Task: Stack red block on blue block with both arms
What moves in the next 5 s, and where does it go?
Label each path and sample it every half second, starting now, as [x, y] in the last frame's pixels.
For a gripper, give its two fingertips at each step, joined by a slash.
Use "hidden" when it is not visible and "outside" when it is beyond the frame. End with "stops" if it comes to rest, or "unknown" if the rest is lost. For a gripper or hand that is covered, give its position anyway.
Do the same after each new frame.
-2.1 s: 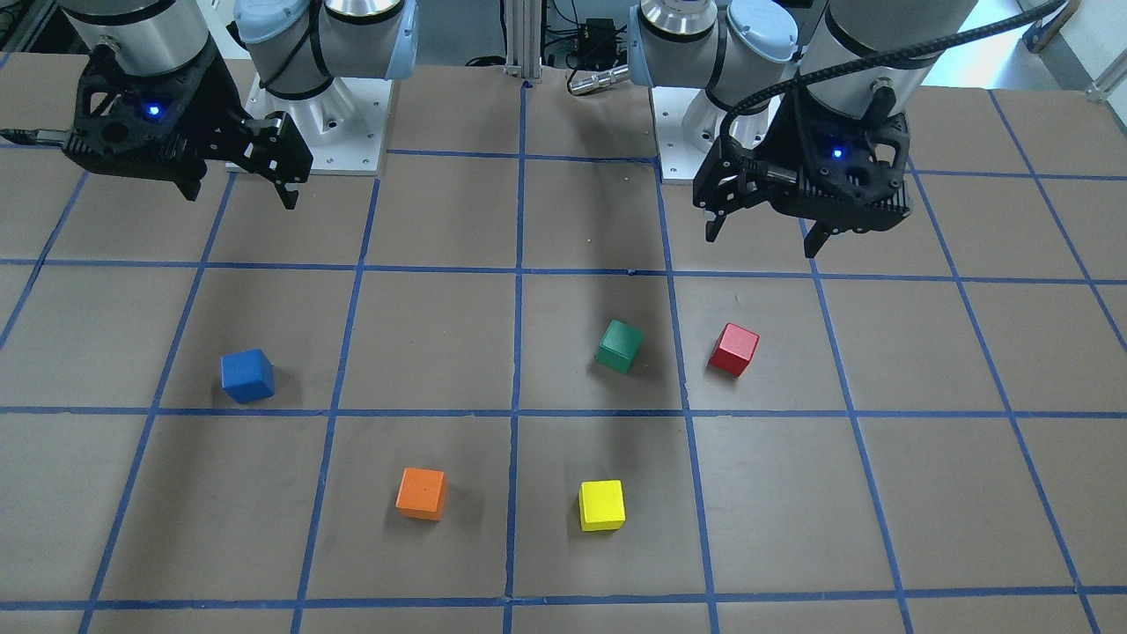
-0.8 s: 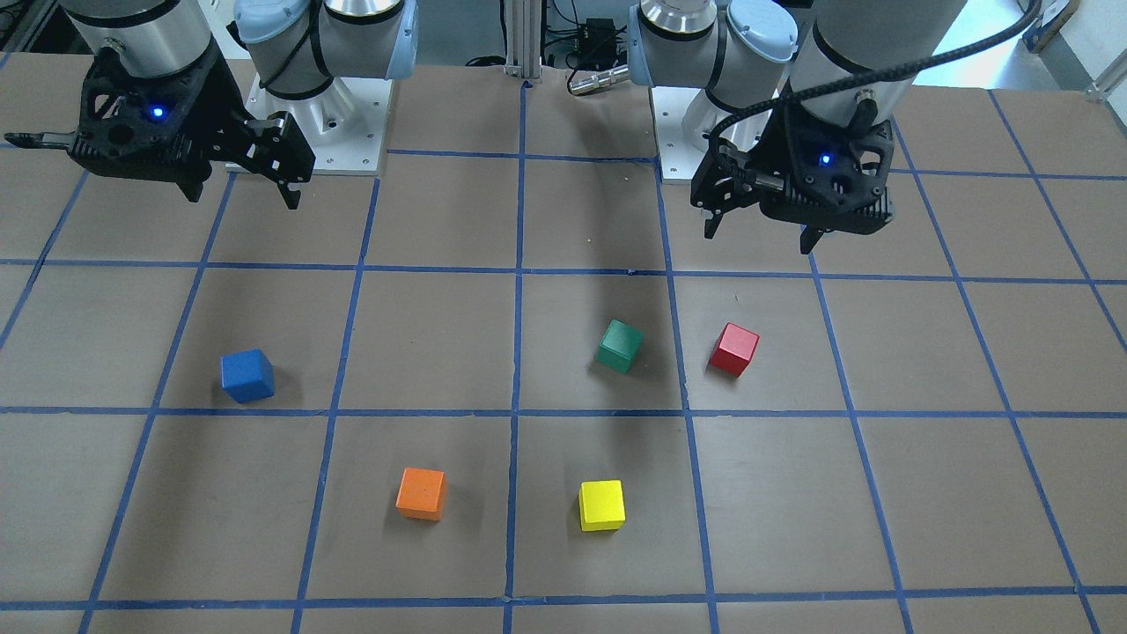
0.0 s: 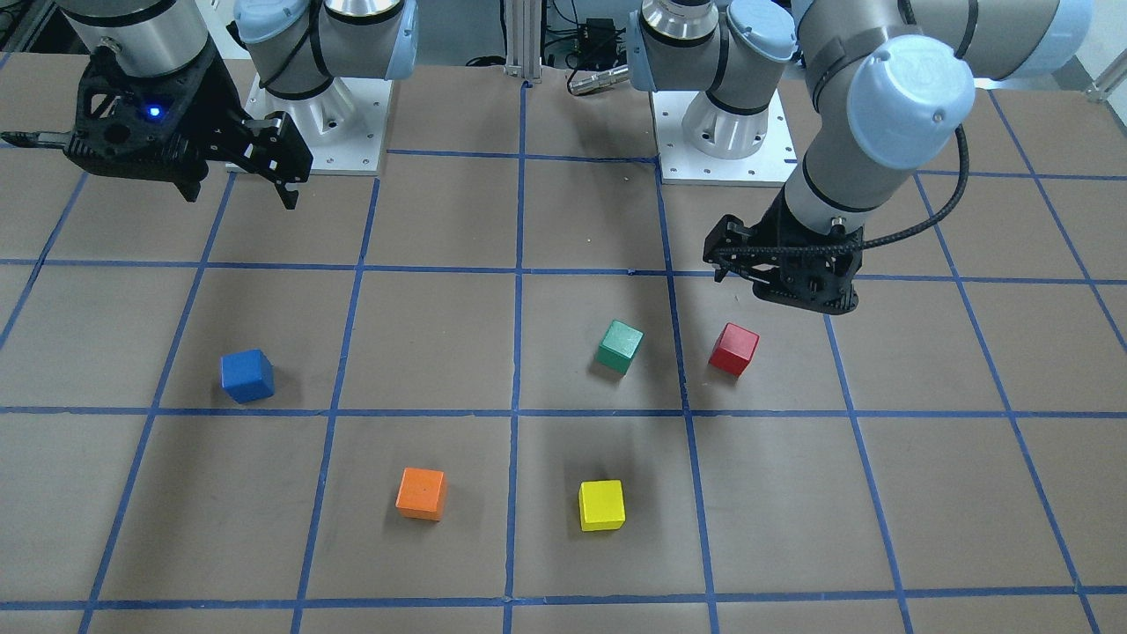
red block: [734, 349] [734, 350] [734, 352] [734, 360] [725, 374] [643, 382] [561, 389] [525, 393] stops
robot's left gripper: [796, 305]/[726, 289] [782, 337]/[721, 320] [762, 344]/[707, 327] [757, 360]/[723, 350] [744, 370]/[707, 358] [651, 377]/[611, 371] [553, 382]/[513, 380] [541, 389]/[503, 389] [541, 391]/[501, 391] [608, 388]/[539, 389] [760, 335]/[683, 327]
robot's right gripper: [291, 204]/[202, 197] [291, 202]/[202, 195] [292, 201]/[203, 194] [292, 202]/[203, 195] [291, 205]/[201, 197] [290, 205]/[201, 198] [289, 205]/[200, 198] [289, 205]/[200, 198] [282, 206]/[192, 200] [282, 219]/[193, 214] [286, 258]/[199, 252]

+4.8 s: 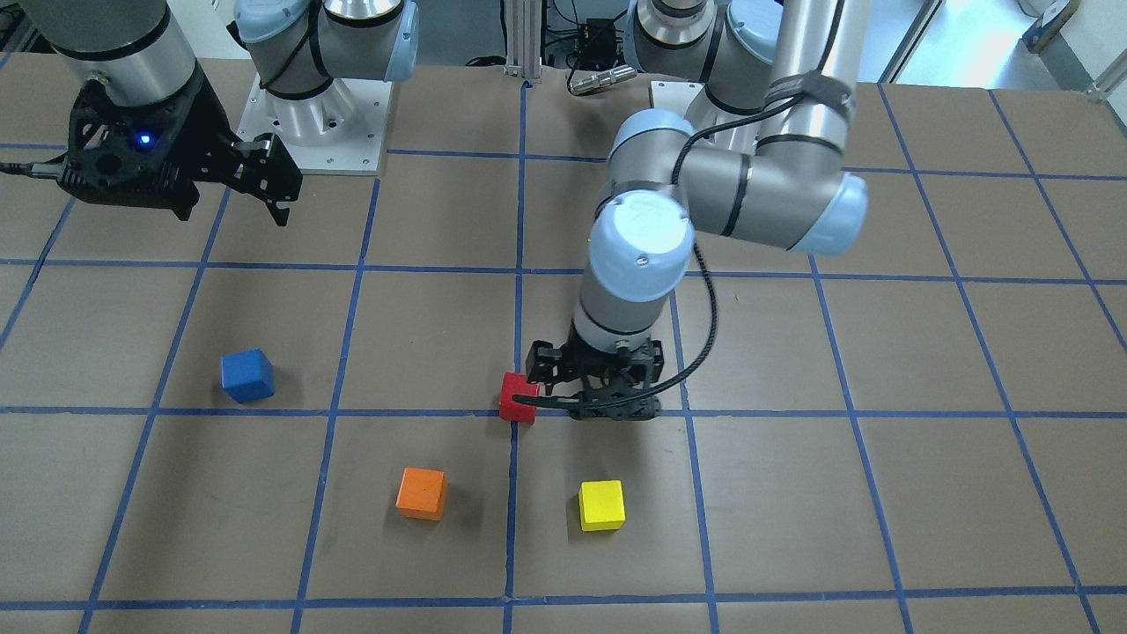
red block: [518, 396] [518, 396] [518, 396] [518, 396] [518, 396] [518, 396] [518, 398] [518, 400] [518, 400] [518, 400] [470, 394]
robot's left gripper: [685, 374]/[611, 369] [788, 276]/[706, 266] [812, 221]/[723, 210] [824, 218]/[736, 211] [815, 210]/[728, 203] [808, 210]/[723, 203] [806, 207]/[721, 200] stops
robot's right gripper: [286, 237]/[199, 232] [283, 272]/[195, 267] [322, 323]/[234, 322] [402, 367]/[319, 371] [466, 392]/[390, 387] [519, 397]/[449, 393] [533, 399]/[467, 396] [544, 398]/[480, 396] [549, 397]/[487, 394] [539, 400]/[499, 397] [539, 406]/[502, 403]

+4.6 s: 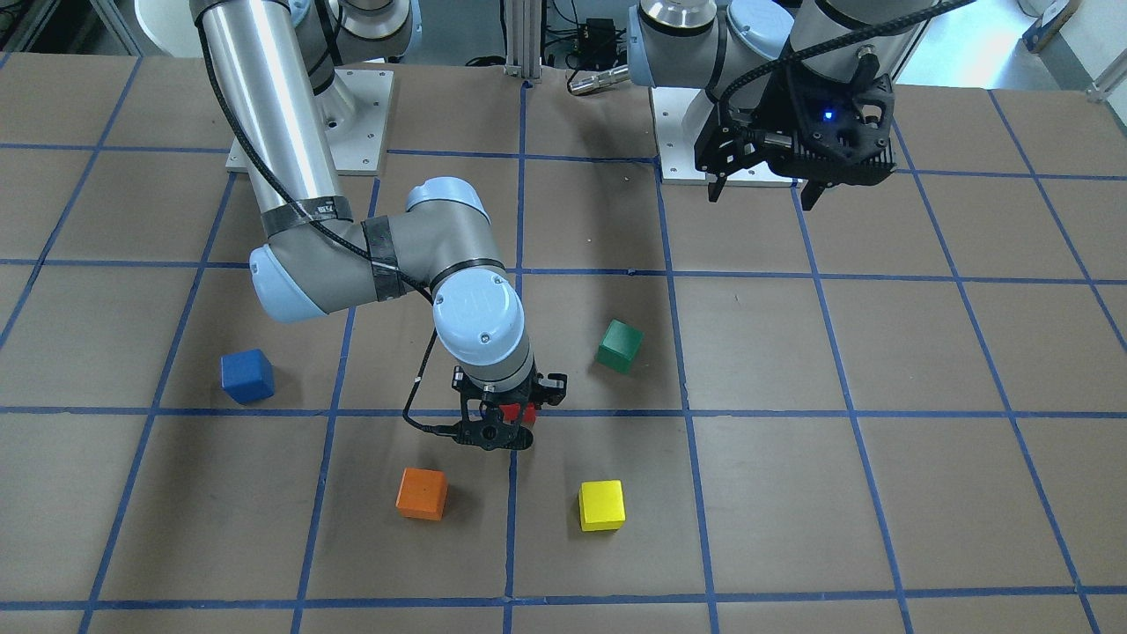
red block: [518, 400] [457, 393] [395, 386] [331, 374] [256, 345] [220, 337] [219, 349] [220, 358] stops
robot's right gripper: [538, 401]/[501, 397] [537, 407]/[499, 404] [481, 403]/[438, 396] [356, 373]/[310, 366] [282, 333]/[235, 332] [232, 336]/[186, 340] [243, 355]/[199, 359] [250, 357]/[208, 363] stops

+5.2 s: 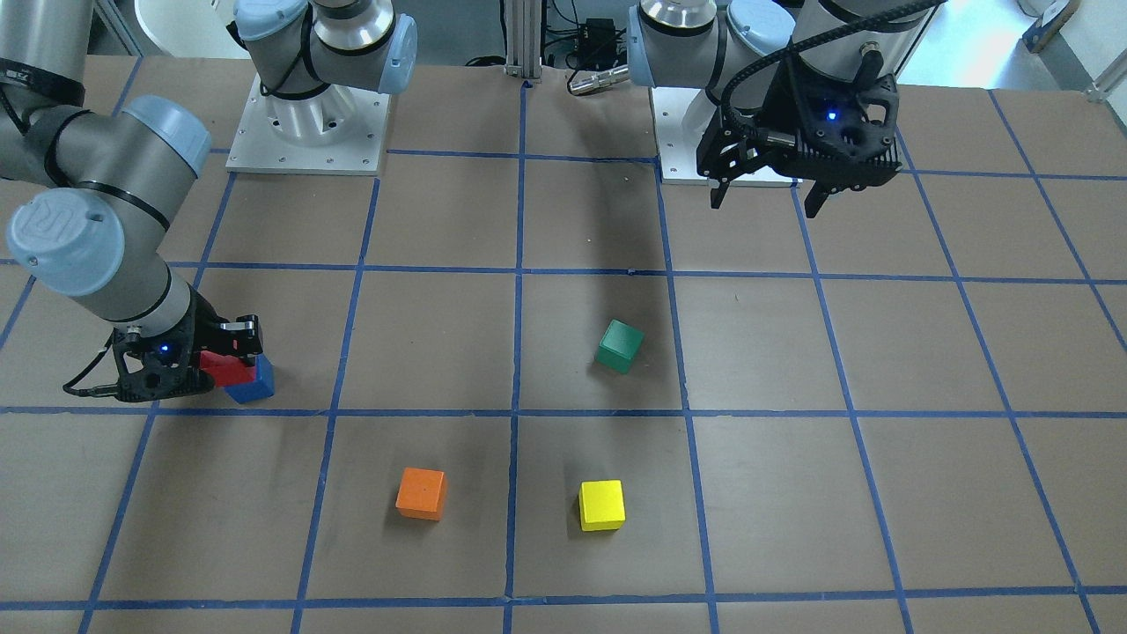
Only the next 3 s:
robot's right gripper: [252, 360]/[210, 366] [255, 359]/[214, 364] [263, 355]/[196, 364] [239, 351]/[161, 360] [209, 286]/[120, 291] [278, 255]/[186, 258] [304, 249]/[215, 253]

